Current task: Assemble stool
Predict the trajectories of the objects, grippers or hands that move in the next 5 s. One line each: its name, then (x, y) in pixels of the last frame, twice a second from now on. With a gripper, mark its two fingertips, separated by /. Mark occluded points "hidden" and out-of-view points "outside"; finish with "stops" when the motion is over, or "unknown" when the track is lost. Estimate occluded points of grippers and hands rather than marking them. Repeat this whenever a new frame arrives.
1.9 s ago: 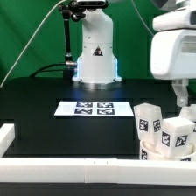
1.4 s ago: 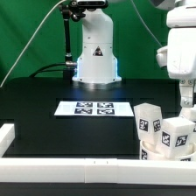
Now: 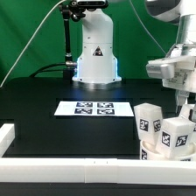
white round stool seat: (169, 152) (163, 150) (159, 148) (157, 147) (155, 146) (159, 146) (164, 146) (167, 146) stops
white tagged stool leg: (149, 124) (148, 121) (148, 119) (151, 118) (157, 117) (167, 117) (177, 117) (180, 118) (181, 118) stops
white tagged stool leg: (175, 138) (164, 135) (156, 132) (150, 130) (139, 126) (141, 124) (145, 122) (147, 122) (146, 122) stops
white tagged stool leg: (189, 124) (186, 125) (183, 125) (181, 125) (177, 125) (175, 125) (173, 125) (175, 125) (174, 125) (172, 126) (171, 126)
gripper: (194, 120)/(184, 116) (189, 119)/(182, 116) (180, 120)/(184, 116) (175, 118)/(186, 117) (166, 118)/(184, 119) (167, 118)/(186, 119) (166, 119)/(184, 120) (174, 119)/(186, 120) (176, 118)/(180, 120) (174, 117)/(178, 121) (166, 105)/(186, 105)

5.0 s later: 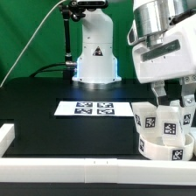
white round stool seat: (166, 146) (163, 146) (162, 146) (162, 146) (162, 146) (162, 146) (162, 146) (162, 146) (162, 146) (162, 146) (163, 148)
white tagged stool leg: (182, 118) (175, 117) (174, 117) (174, 117) (174, 117) (174, 117) (174, 117) (174, 117) (174, 117) (176, 118) (180, 120)
white tagged stool leg: (145, 121) (143, 122) (142, 122) (142, 122) (142, 122) (142, 122) (142, 122) (142, 122) (142, 122) (141, 122) (143, 122)
gripper: (166, 105)/(186, 105) (160, 106)/(194, 105) (155, 104)/(194, 101) (154, 108)/(190, 103) (161, 109)/(185, 104) (174, 112)/(179, 105) (177, 117)/(167, 108) (181, 120)/(169, 111) (176, 118)/(171, 113) (168, 117)/(175, 113) (168, 118)/(181, 116)

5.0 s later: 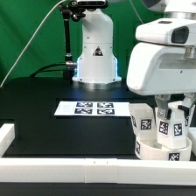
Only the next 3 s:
white round stool seat: (163, 148) (162, 148) (162, 148) (167, 149) (168, 149) (169, 149) (170, 149)
white tagged stool leg: (180, 120) (180, 120) (180, 120) (187, 122) (184, 122) (178, 121) (171, 120)
white tagged stool leg: (143, 122) (143, 122) (143, 122) (146, 122) (149, 124) (151, 126) (154, 128)
white tagged stool leg: (171, 128) (170, 129) (171, 129) (170, 130) (175, 131) (182, 132) (188, 132)
gripper: (168, 118)/(181, 116) (162, 118)/(182, 118) (163, 118)/(183, 119) (163, 118)/(180, 121) (168, 118)/(178, 122) (179, 118)/(180, 120) outside/(192, 121)

